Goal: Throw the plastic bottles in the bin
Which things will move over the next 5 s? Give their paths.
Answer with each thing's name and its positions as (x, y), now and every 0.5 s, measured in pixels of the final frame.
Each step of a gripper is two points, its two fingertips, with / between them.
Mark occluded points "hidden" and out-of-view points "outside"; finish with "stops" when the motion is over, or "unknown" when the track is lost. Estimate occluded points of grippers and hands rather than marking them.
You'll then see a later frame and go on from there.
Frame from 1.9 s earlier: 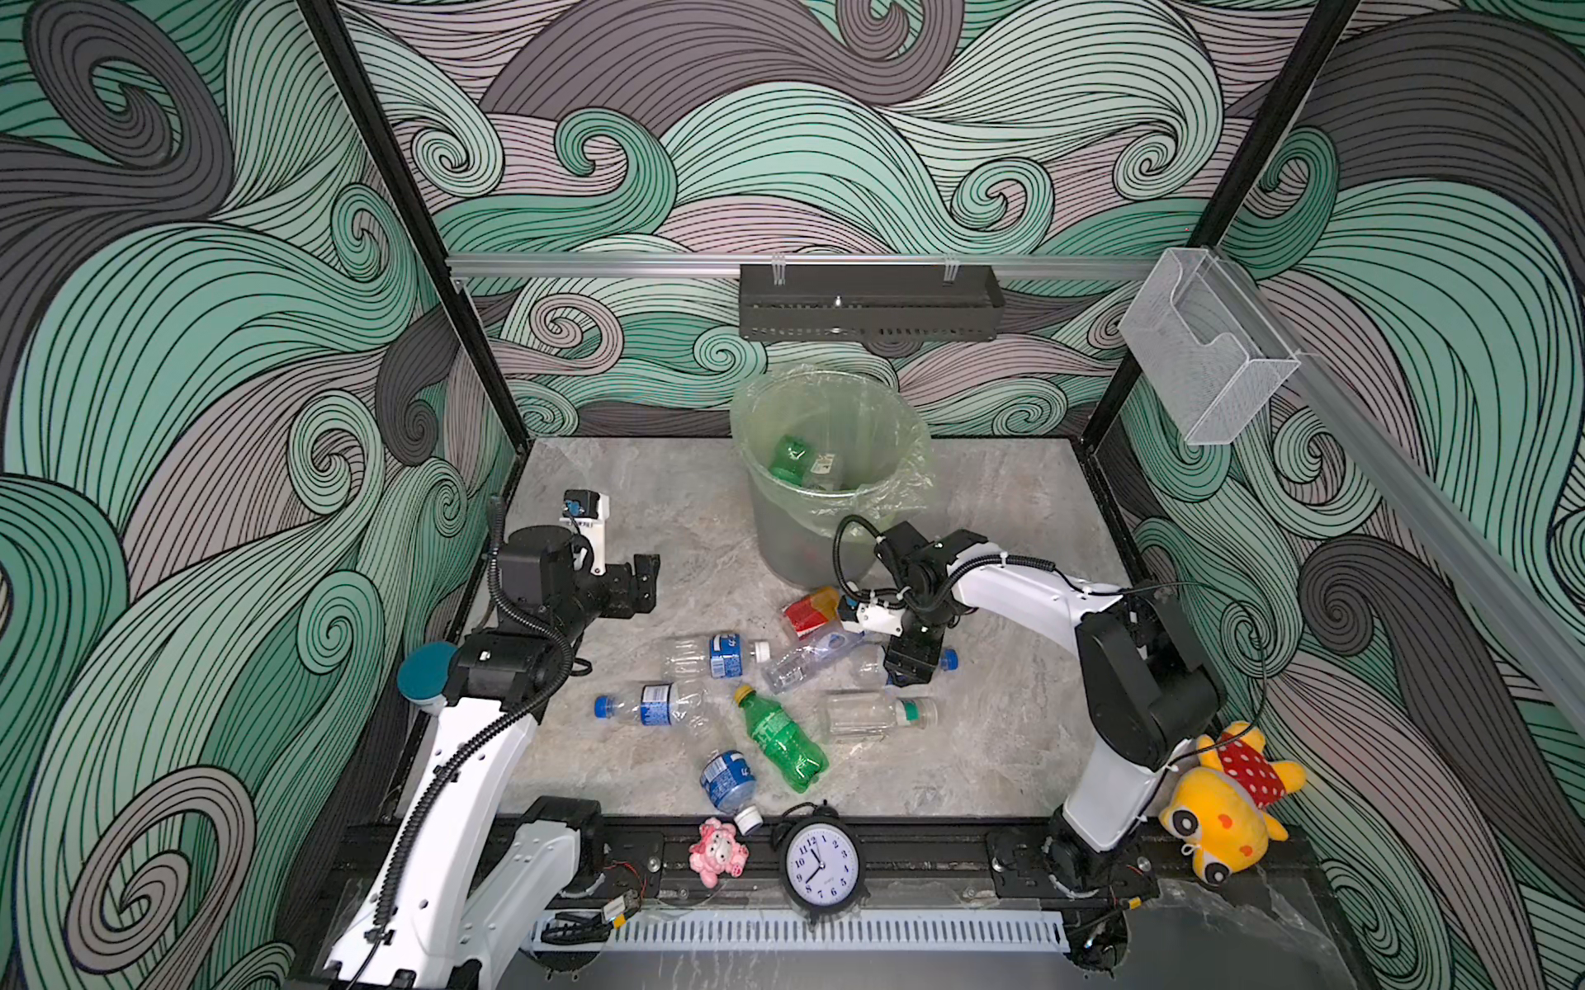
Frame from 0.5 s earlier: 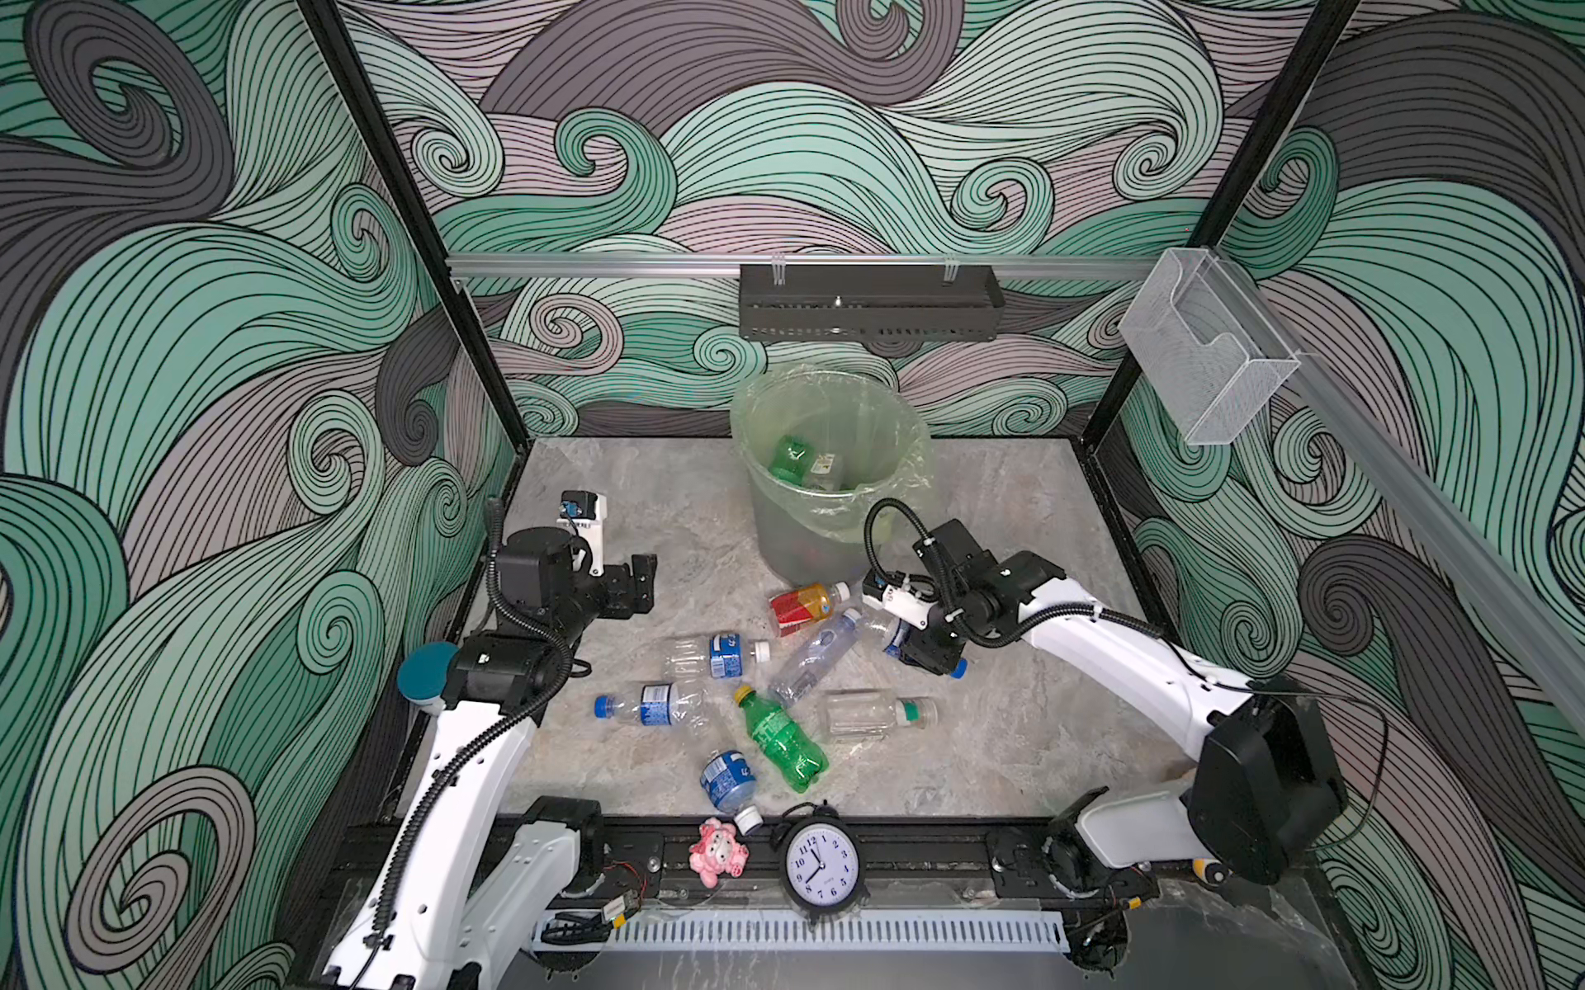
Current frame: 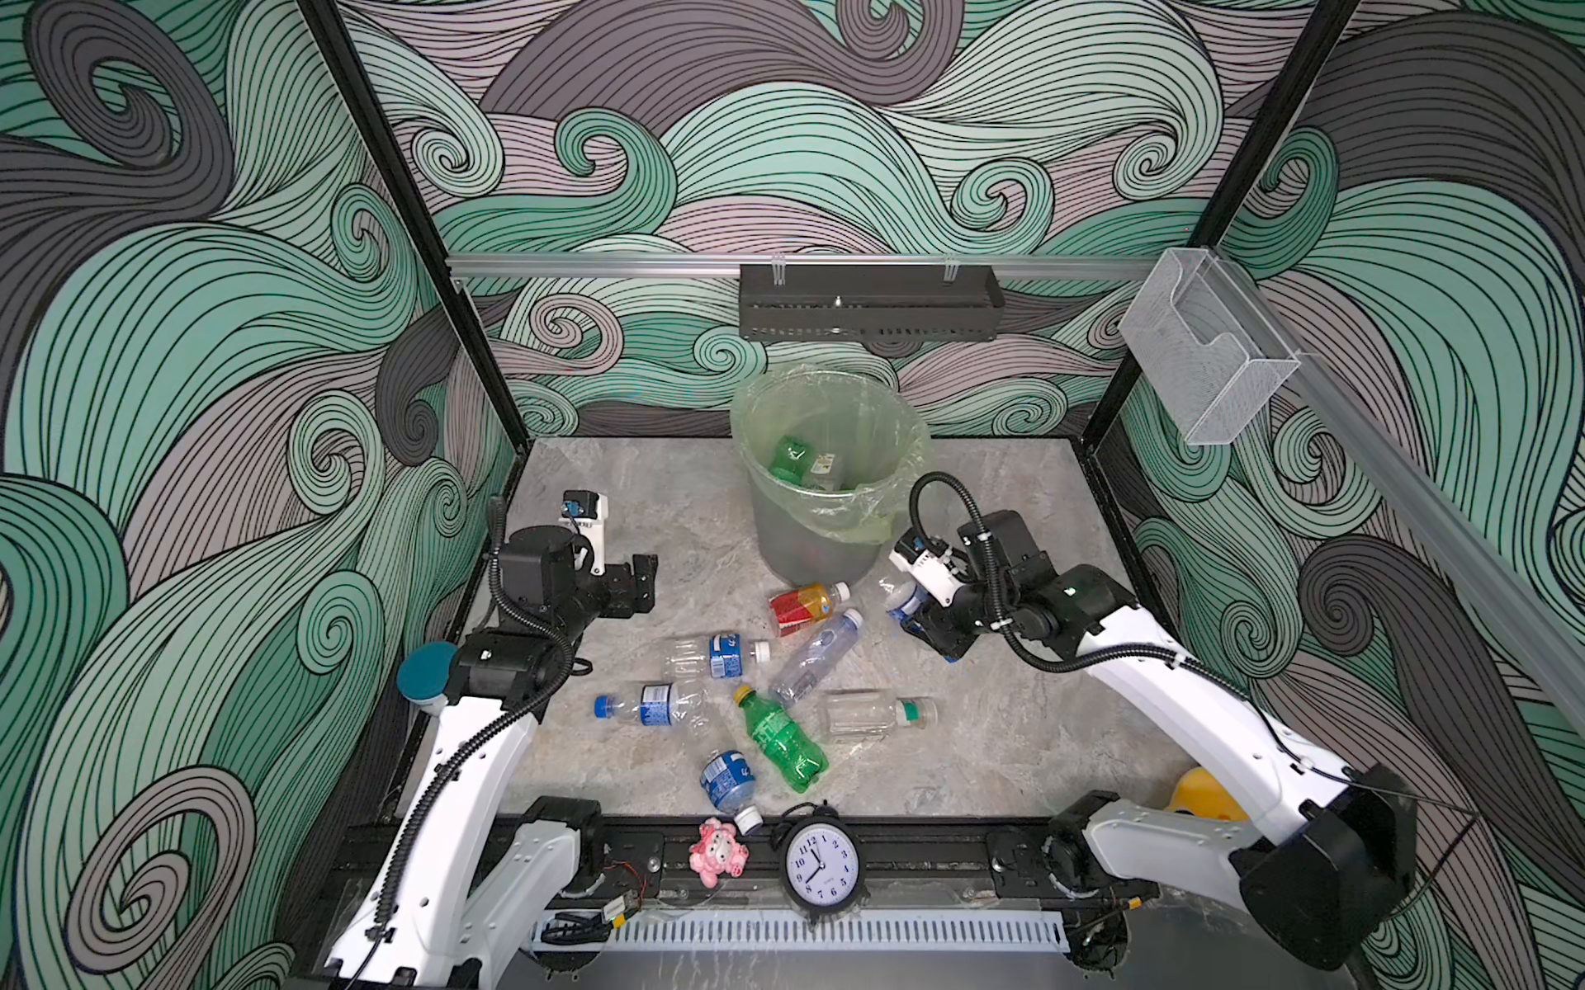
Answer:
clear bottle with blue cap: (921, 614) (941, 548) (880, 472) (832, 457) hidden hidden hidden hidden hidden hidden hidden
blue-label bottle with white cap: (713, 656) (713, 656) (713, 656) (713, 656) (713, 656) (713, 656) (713, 656) (717, 646) (720, 638) (715, 607) (685, 571)
robot's left gripper: (593, 557)/(654, 558) (593, 557)/(654, 559) (587, 563)/(650, 565) (583, 554)/(650, 565) (618, 580)/(671, 615) (663, 648)/(690, 695) (679, 634)/(705, 681) (695, 628)/(716, 669) (700, 633)/(717, 664) (692, 590)/(715, 621) (655, 566)/(689, 590)
robot's right gripper: (906, 626)/(924, 604) (945, 570)/(969, 554) (869, 389)/(901, 375) (866, 466)/(916, 444) (926, 543)/(980, 528) (952, 558)/(1006, 555) (954, 567)/(1006, 566) (960, 567)/(1012, 568) (970, 564)/(1022, 566) stops

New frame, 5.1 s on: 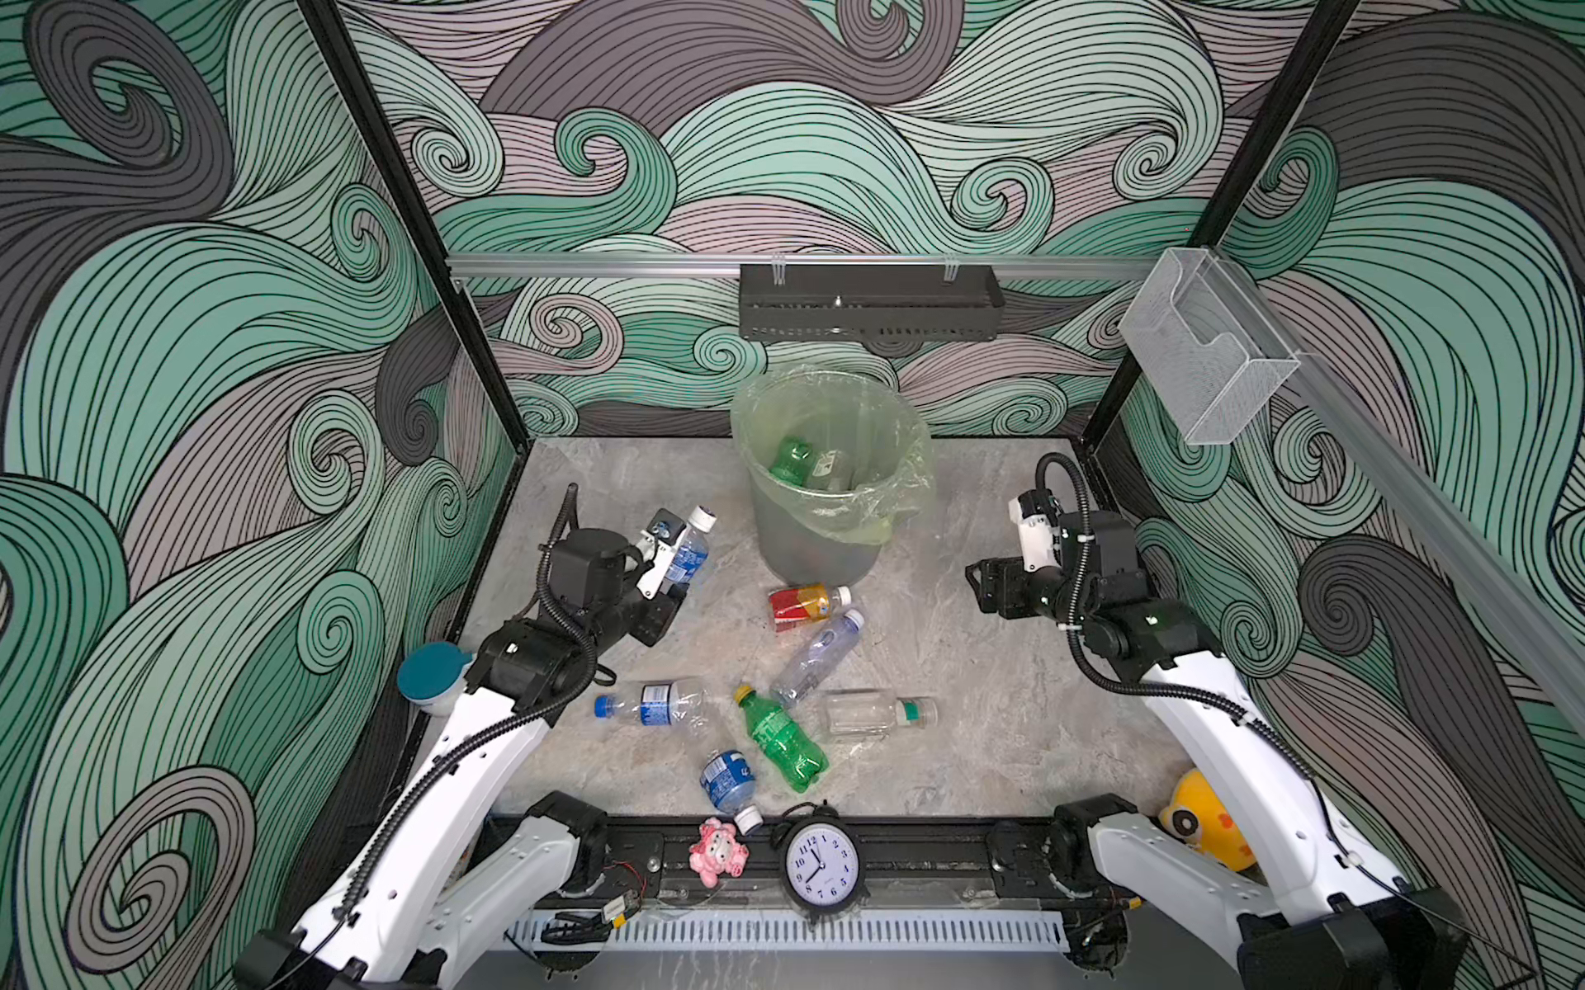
blue-label bottle with white cap: (679, 564) (696, 443) (776, 427) hidden hidden hidden hidden hidden hidden hidden hidden
clear bottle with green cap: (872, 715) (872, 715) (872, 715) (872, 715) (872, 715) (872, 715) (873, 713) (875, 681) (870, 599) (854, 508) (837, 416)
robot's left gripper: (648, 562)/(683, 585) (671, 441)/(711, 465) (747, 388)/(795, 407) (607, 459)/(678, 480) (569, 557)/(641, 570) (569, 561)/(641, 575) (567, 563)/(639, 578) (568, 563)/(641, 578) (582, 560)/(651, 577) (598, 559)/(664, 579) (597, 547)/(663, 576)
robot's right gripper: (968, 572)/(1019, 567) (961, 571)/(1010, 566) (952, 589)/(1003, 574) (888, 661)/(916, 612) (880, 706)/(891, 654) (872, 743)/(876, 686) (859, 737)/(864, 691) (852, 701)/(858, 661) (892, 606)/(917, 579) (935, 537)/(968, 521) (840, 397)/(888, 381)

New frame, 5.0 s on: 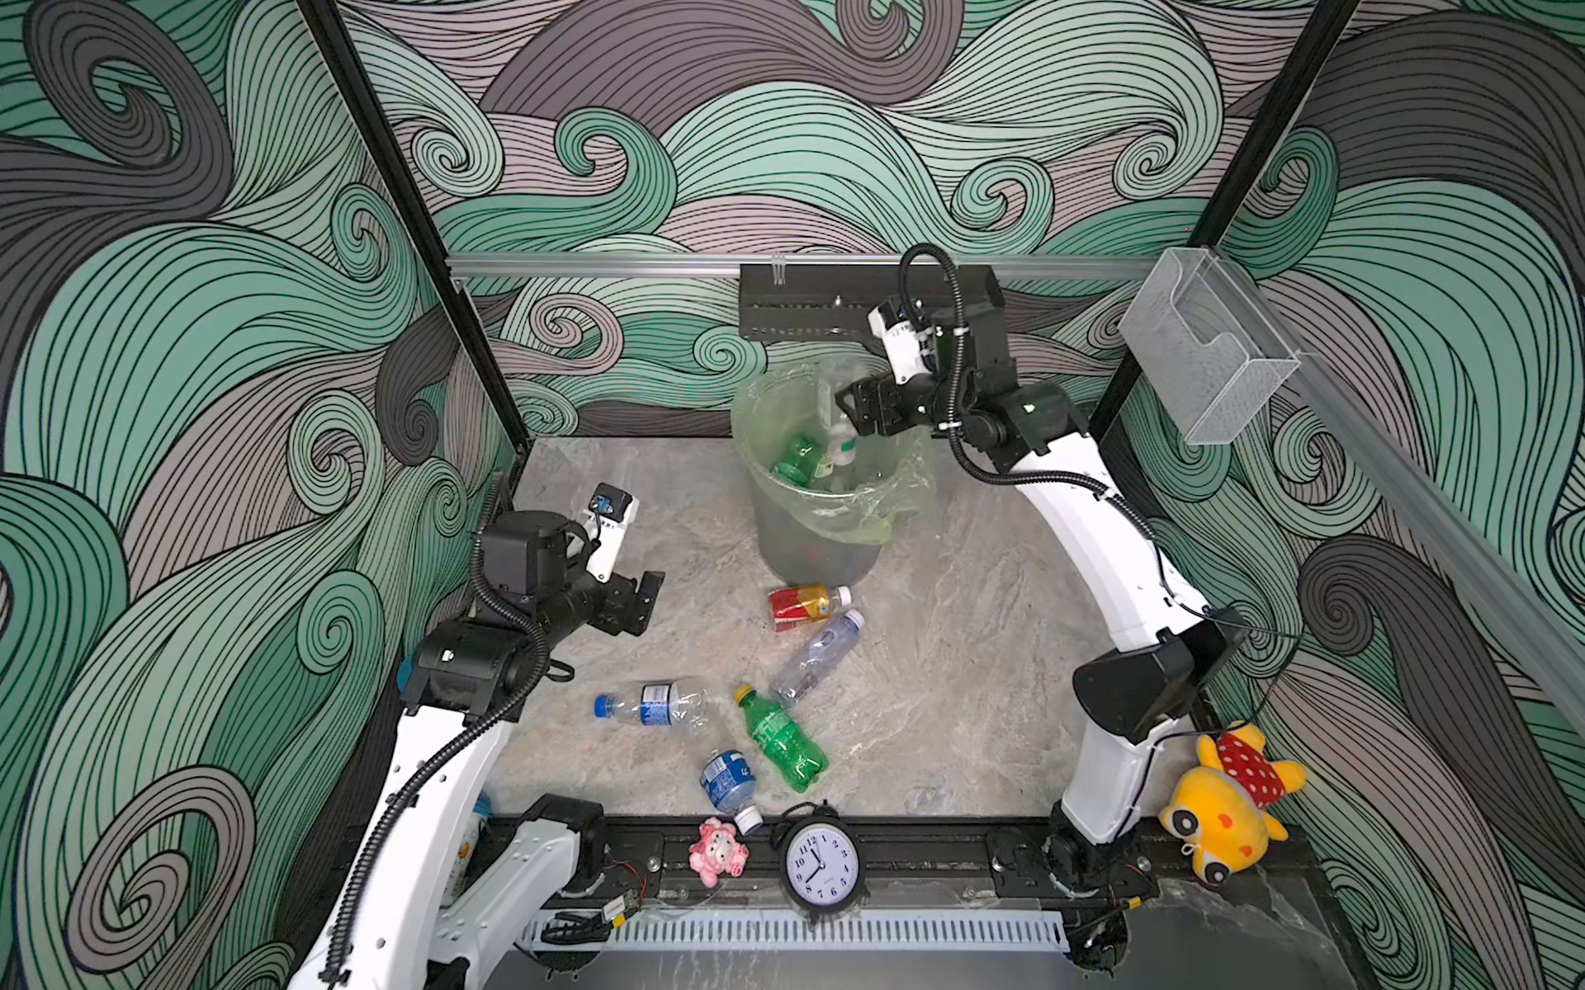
clear bottle with green cap: (837, 416) (815, 463) (820, 460) (820, 460) (820, 460) (820, 460) (820, 460) (820, 460) (820, 460) (840, 468) (840, 468)
clear bottle with blue cap: (651, 705) (651, 705) (651, 705) (651, 705) (646, 700) (645, 670) (644, 617) (644, 548) (770, 359) (820, 431) (822, 426)
robot's left gripper: (597, 547)/(663, 576) (619, 582)/(668, 627) (636, 641)/(665, 696) (646, 663)/(671, 716) (651, 673)/(673, 717) (651, 666)/(667, 695) (624, 581)/(656, 601) (621, 539)/(661, 550) (749, 325)/(791, 344) (683, 430)/(740, 452) (614, 562)/(678, 578)
robot's right gripper: (840, 397)/(888, 381) (898, 457)/(955, 436) (969, 536)/(1031, 532) (977, 535)/(1037, 535) (985, 535)/(1045, 537) (994, 538)/(1054, 540) (979, 546)/(1033, 549) (970, 545)/(1018, 553) (970, 546)/(1015, 557) (922, 584)/(964, 567) (856, 655)/(884, 614)

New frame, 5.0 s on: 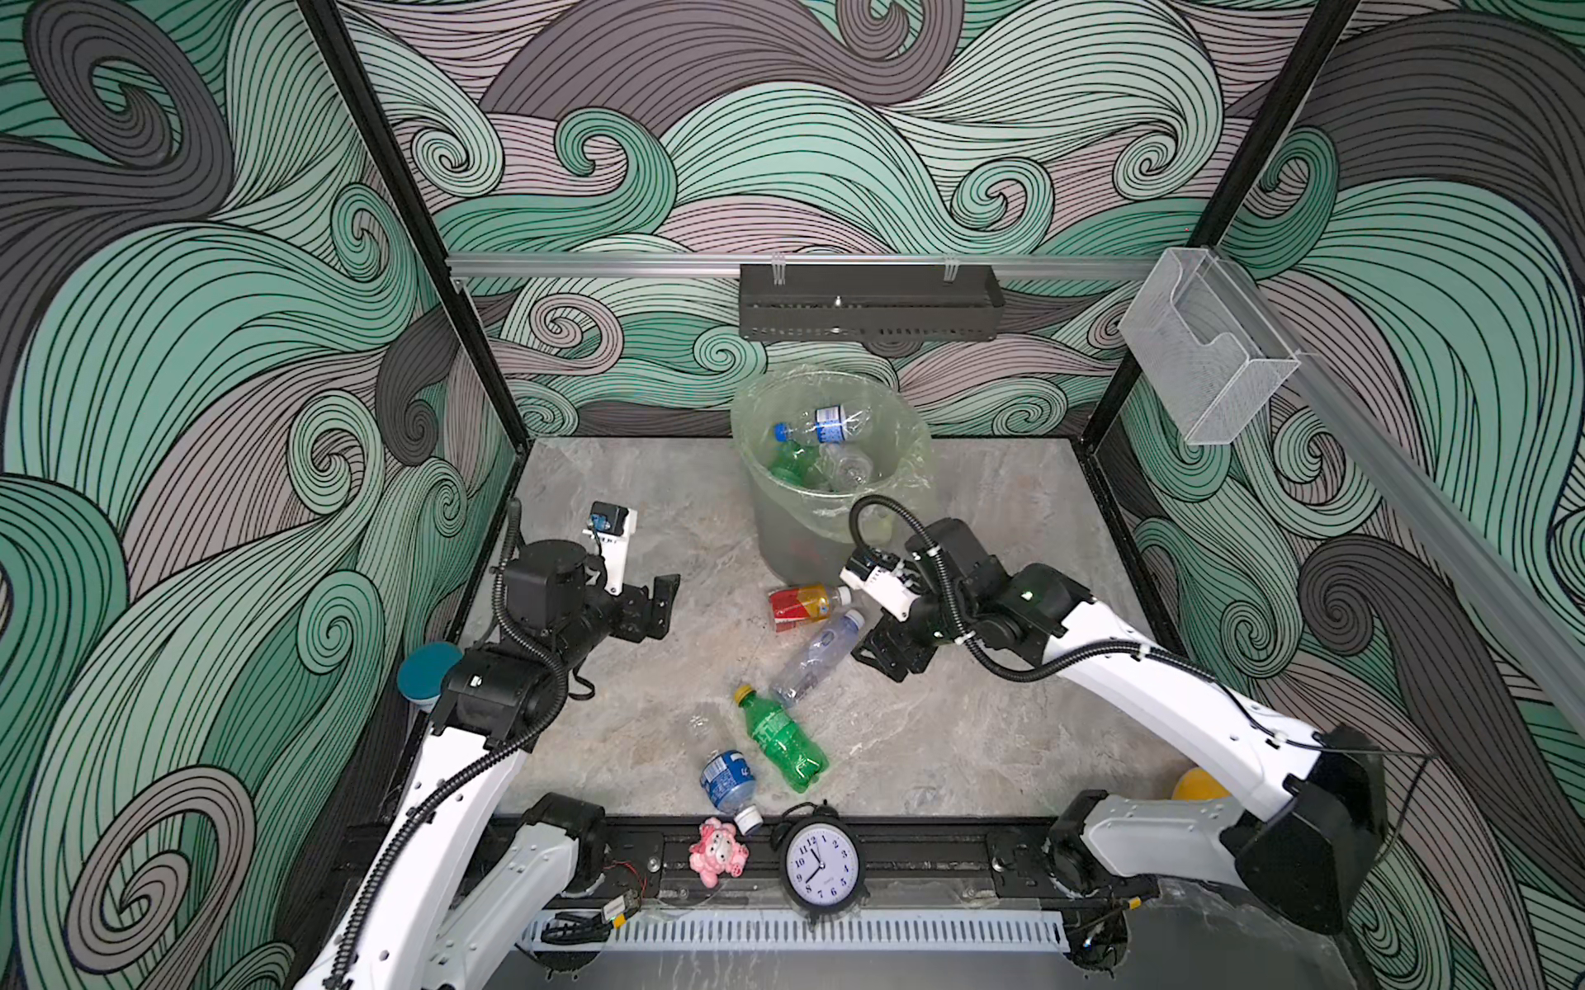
purple-tinted clear bottle: (815, 656) (815, 656) (815, 657) (816, 660) (820, 658) (823, 651) (832, 636) (869, 602) (878, 562) (843, 515) (808, 467)
robot's left gripper: (614, 562)/(678, 578) (601, 566)/(668, 582) (596, 571)/(663, 590) (596, 571)/(663, 591) (595, 570)/(662, 590) (596, 573)/(662, 592) (600, 571)/(666, 588) (615, 564)/(678, 579) (616, 560)/(679, 573) (615, 569)/(682, 585) (647, 567)/(704, 597)
robot's right gripper: (856, 655)/(884, 614) (828, 674)/(832, 623) (814, 683)/(809, 630) (816, 689)/(814, 640) (820, 683)/(823, 642) (821, 675)/(825, 645) (827, 656)/(836, 628) (856, 619)/(874, 594) (895, 571)/(923, 546) (815, 398)/(858, 369) (857, 472)/(906, 438)

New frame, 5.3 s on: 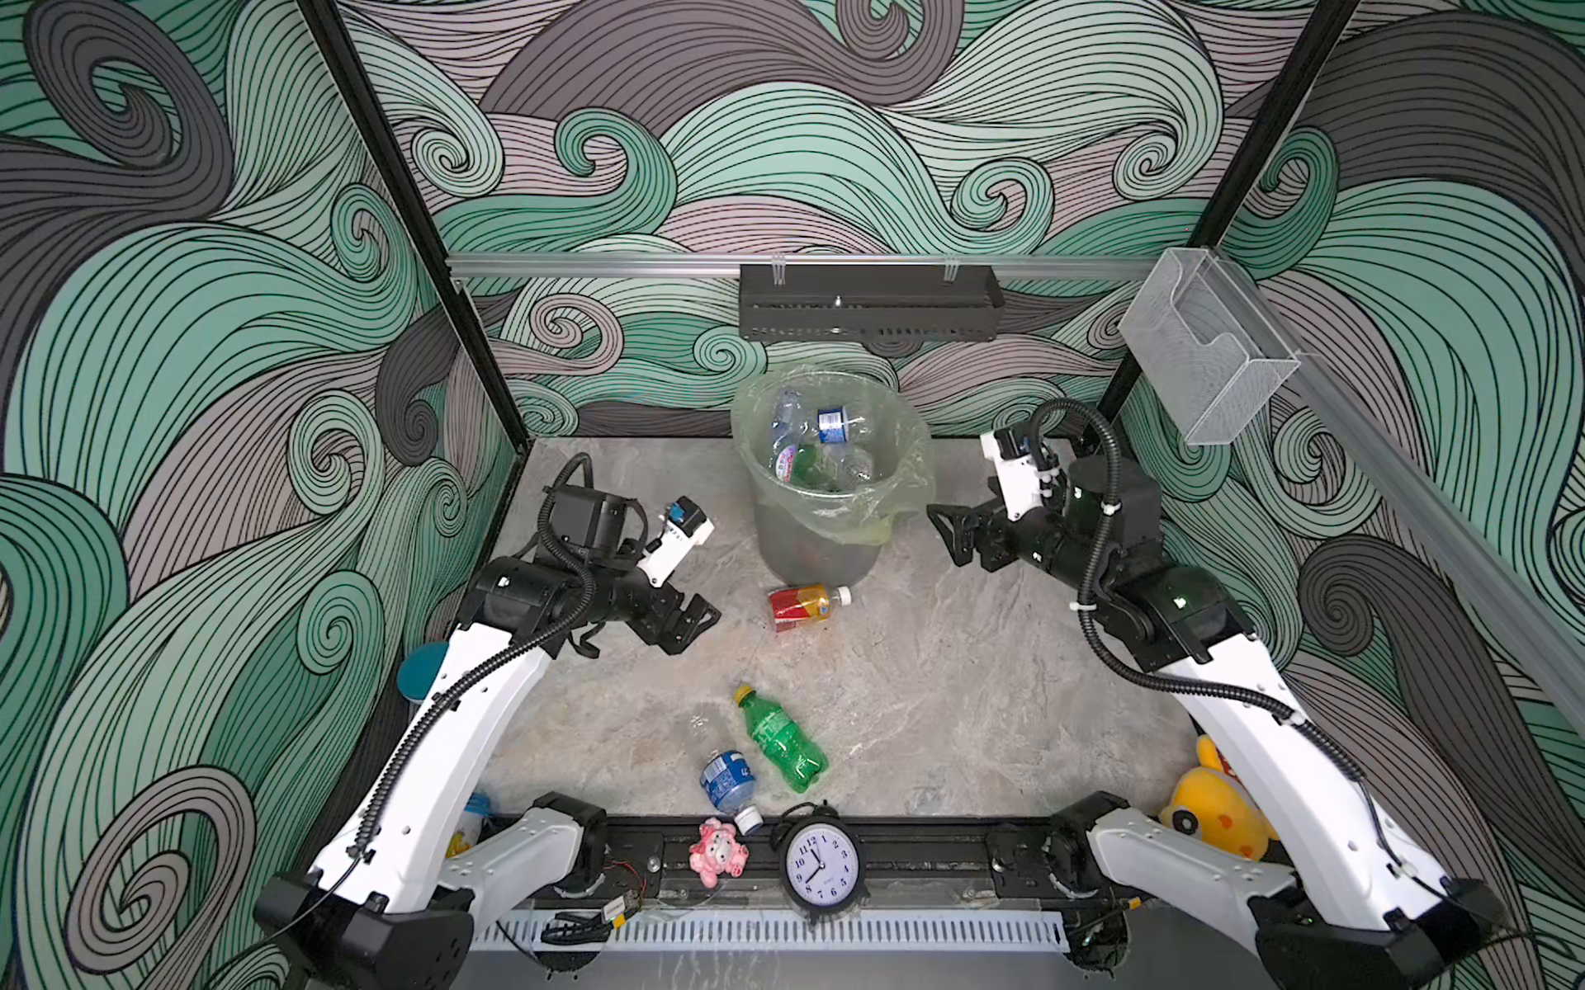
green bottle with yellow cap: (780, 738) (780, 738) (780, 738) (780, 738) (783, 733) (784, 703) (783, 652) (723, 606) (721, 532) (758, 498) (798, 483)
robot's left gripper: (676, 576)/(720, 618) (741, 635)/(752, 701) (771, 673)/(769, 735) (792, 695)/(786, 752) (788, 707)/(782, 759) (795, 701)/(792, 743) (799, 628)/(813, 667) (702, 586)/(739, 609) (686, 552)/(729, 571) (805, 347)/(860, 375) (734, 465)/(789, 508)
robot's right gripper: (931, 508)/(988, 484) (956, 558)/(1011, 550) stops

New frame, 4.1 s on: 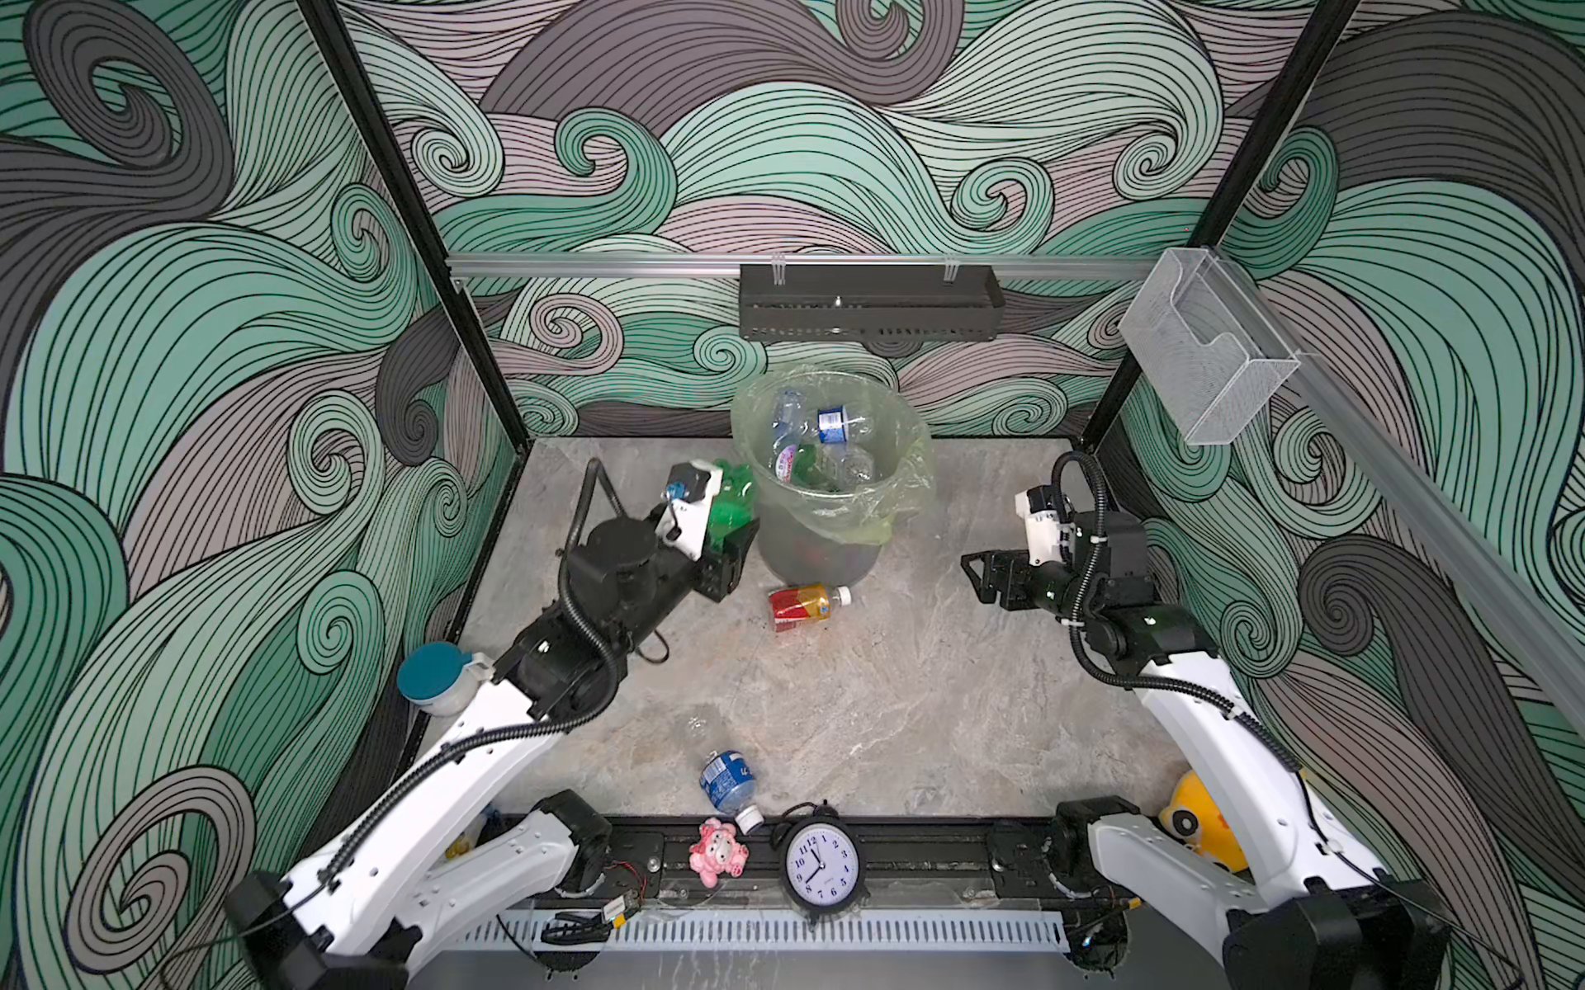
green bottle with yellow cap: (728, 510) (768, 494) (809, 479) (825, 473) stops
blue-label bottle with white cap: (723, 770) (723, 770) (723, 770) (723, 770) (723, 770) (723, 770) (723, 770) (728, 762) (736, 742) (742, 700) (745, 626)
robot's left gripper: (713, 501)/(756, 522) (801, 391)/(855, 419) (713, 502)/(764, 550) (731, 632)/(746, 699) (721, 694)/(715, 763) (718, 715)/(699, 781) (722, 717)/(700, 781) (729, 715)/(710, 777) (730, 713)/(719, 760) (740, 685)/(740, 727) (722, 611)/(747, 646)

